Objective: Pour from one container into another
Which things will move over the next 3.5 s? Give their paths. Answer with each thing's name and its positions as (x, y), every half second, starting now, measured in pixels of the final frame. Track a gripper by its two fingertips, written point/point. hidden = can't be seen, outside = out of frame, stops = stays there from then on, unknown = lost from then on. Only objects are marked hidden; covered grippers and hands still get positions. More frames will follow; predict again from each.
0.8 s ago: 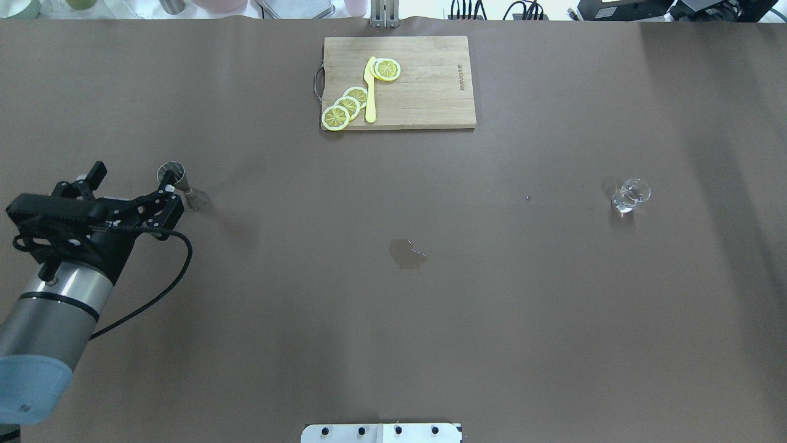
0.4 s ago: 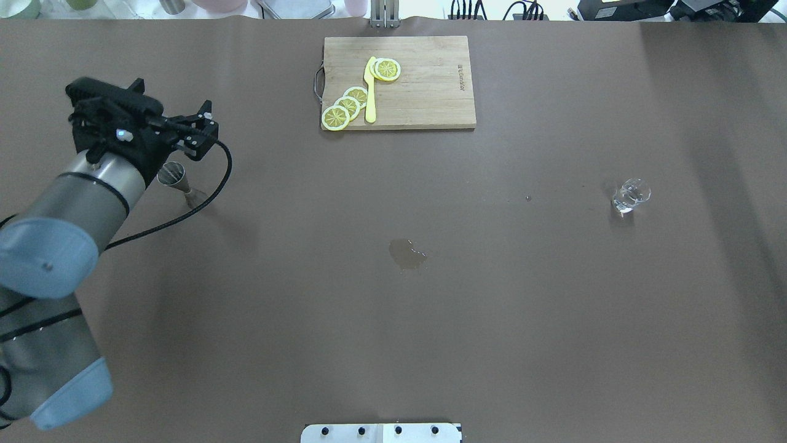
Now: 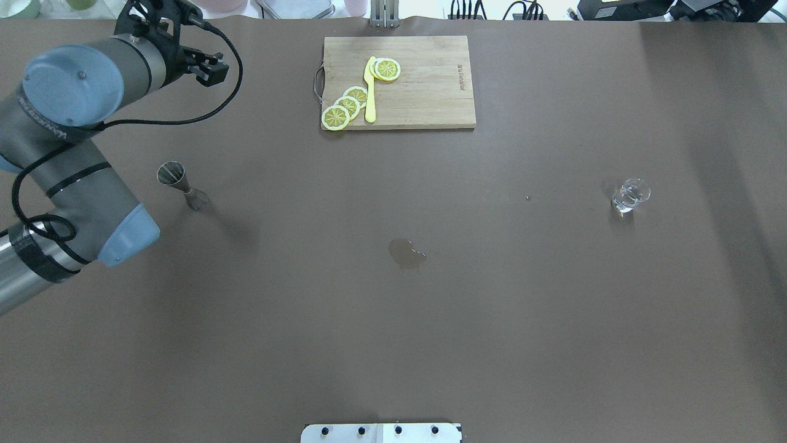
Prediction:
robot's left gripper: (166, 24)/(215, 54) (75, 1)/(124, 34) (4, 59)/(45, 87) outside outside outside outside outside

